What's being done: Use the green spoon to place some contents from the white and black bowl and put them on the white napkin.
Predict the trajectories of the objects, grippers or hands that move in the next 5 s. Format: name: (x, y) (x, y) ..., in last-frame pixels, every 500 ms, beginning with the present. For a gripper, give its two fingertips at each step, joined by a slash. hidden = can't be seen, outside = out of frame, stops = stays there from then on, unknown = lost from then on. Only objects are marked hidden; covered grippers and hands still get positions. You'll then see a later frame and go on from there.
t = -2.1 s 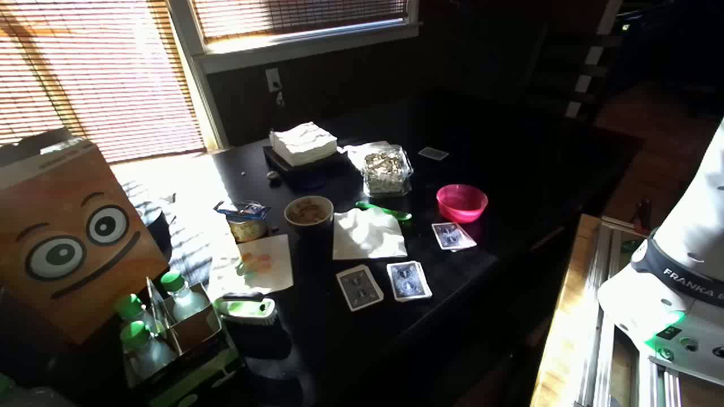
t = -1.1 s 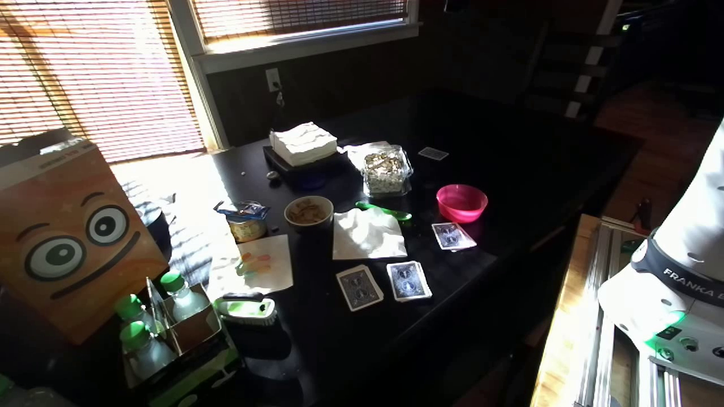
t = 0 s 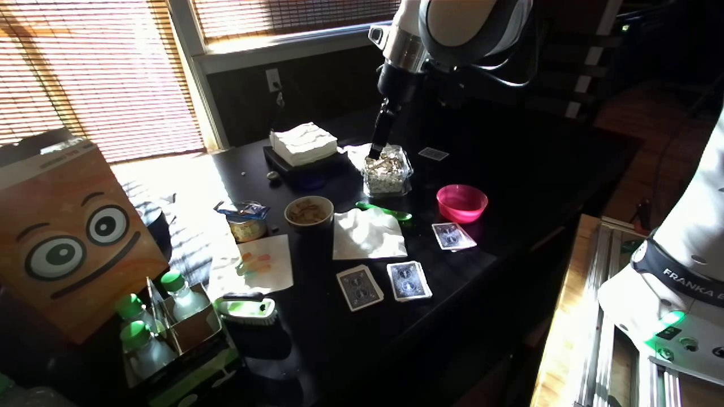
gripper: (380, 135)/(372, 156) (382, 138)/(374, 159) (384, 172)/(375, 193) (377, 184)/(368, 204) (372, 186)/(362, 205) (370, 191)/(360, 210) (372, 190)/(360, 209) (371, 189)/(359, 207) (369, 189)/(358, 206) (371, 192)/(361, 208) (372, 196)/(364, 210)

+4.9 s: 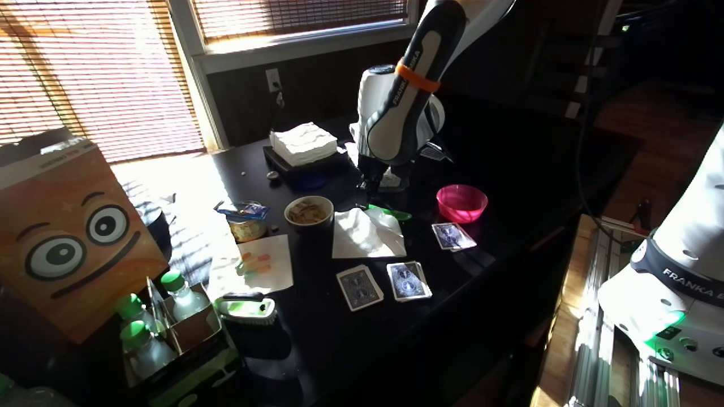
green spoon: (385, 211) (385, 211) (385, 211) (385, 211) (385, 211) (385, 211) (385, 211) (385, 211) (383, 206) (369, 196) (356, 186)
gripper: (372, 196)/(364, 210) (373, 194)/(364, 210) (377, 195)/(367, 214) (378, 192)/(368, 211) (378, 194)/(368, 213) (376, 193)/(365, 210) (375, 192)/(364, 209) (373, 198)/(366, 210) (369, 201)/(366, 206) (363, 198)/(359, 203) (342, 177)/(338, 181)

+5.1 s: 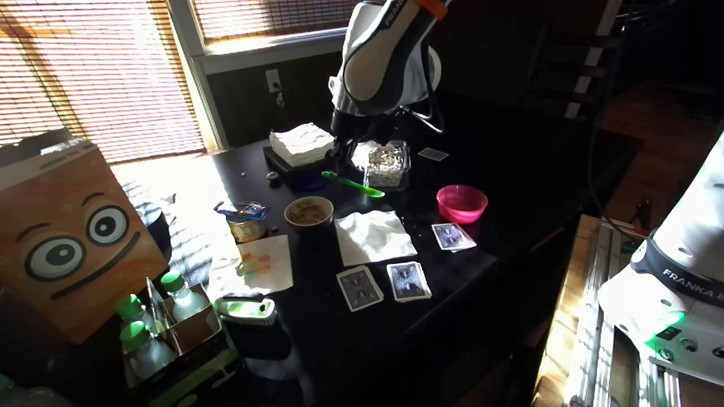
green spoon: (354, 184) (306, 178) (274, 157) (271, 161) (269, 166) (271, 178) (274, 183) (277, 184) (278, 183) (281, 181) (284, 179)
gripper: (336, 176)/(332, 180) (280, 163)/(276, 167) (254, 142)/(251, 145) (252, 144)/(250, 148) (250, 149)/(247, 152) (255, 160)/(252, 162) (253, 168)/(251, 170) (256, 159)/(254, 162) (261, 158)/(259, 161) (268, 156)/(265, 160) (275, 155)/(272, 158)

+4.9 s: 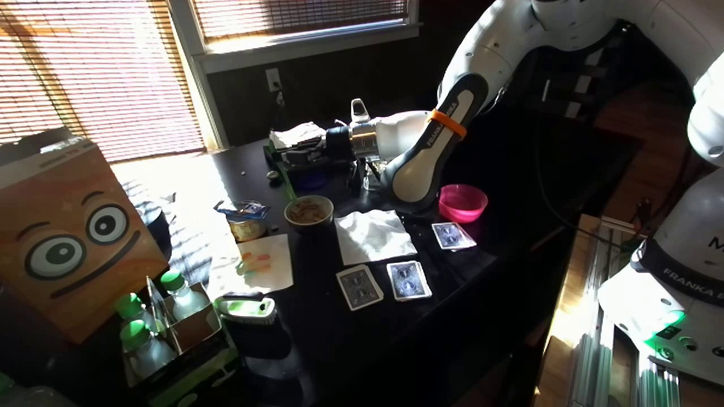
green spoon: (284, 179) (284, 180) (285, 185) (285, 190) (285, 194) (285, 196) (286, 198) (285, 201) (285, 203) stops
gripper: (275, 155)/(272, 158) (274, 159)/(271, 162) (274, 166)/(271, 170) (272, 173)/(269, 177) (273, 176)/(270, 181) (273, 177)/(271, 181) (276, 182)/(274, 187) (273, 185)/(270, 190) (271, 191)/(269, 197) (269, 198)/(267, 204) (267, 205)/(265, 211)

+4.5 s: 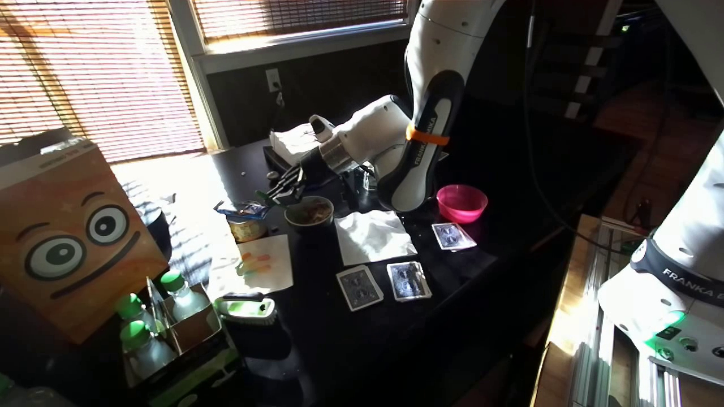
green spoon: (284, 207) (283, 209) (283, 211) (284, 210) (284, 210) (282, 210) (281, 209) (281, 204) (284, 196) (288, 187) (294, 179)
brown cereal pieces: (313, 216) (314, 215) (314, 215) (315, 215) (315, 215) (314, 215) (312, 215) (311, 210) (313, 203) (316, 195) (320, 188)
gripper: (268, 198)/(267, 204) (267, 205)/(265, 211) (265, 207)/(263, 213) (267, 205)/(265, 211) (268, 204)/(267, 210) (267, 206)/(266, 213) (265, 204)/(264, 210) (264, 197)/(263, 203) (263, 189)/(261, 195) (263, 179)/(261, 185) (274, 170)/(270, 174)

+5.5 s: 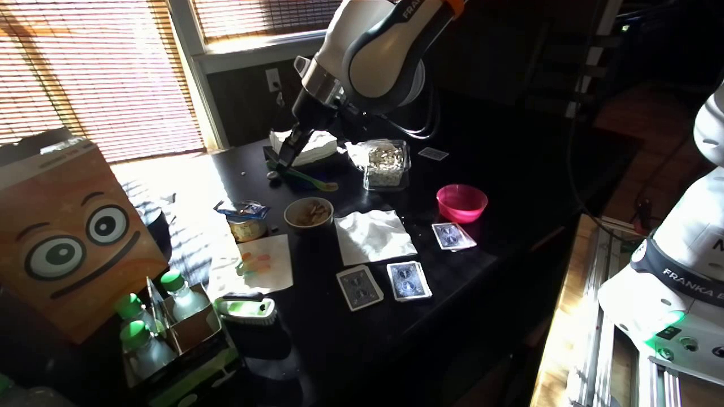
green spoon: (303, 176) (319, 181) (326, 183) (332, 184) (336, 191) (340, 196) (339, 195) (337, 194) (335, 191) (341, 186) (355, 183)
brown cereal pieces: (330, 185) (346, 191) (354, 195) (359, 198) (363, 206) (367, 211) (370, 220) (374, 229) (377, 237) stops
gripper: (283, 167)/(279, 171) (298, 170)/(294, 175) (308, 175)/(305, 179) (312, 175)/(310, 179) (316, 181)/(315, 185) (320, 188)/(320, 190) (323, 191)/(323, 193) (323, 191)/(323, 193) (315, 182)/(315, 184) (320, 179)/(319, 182) (337, 180)/(337, 184)

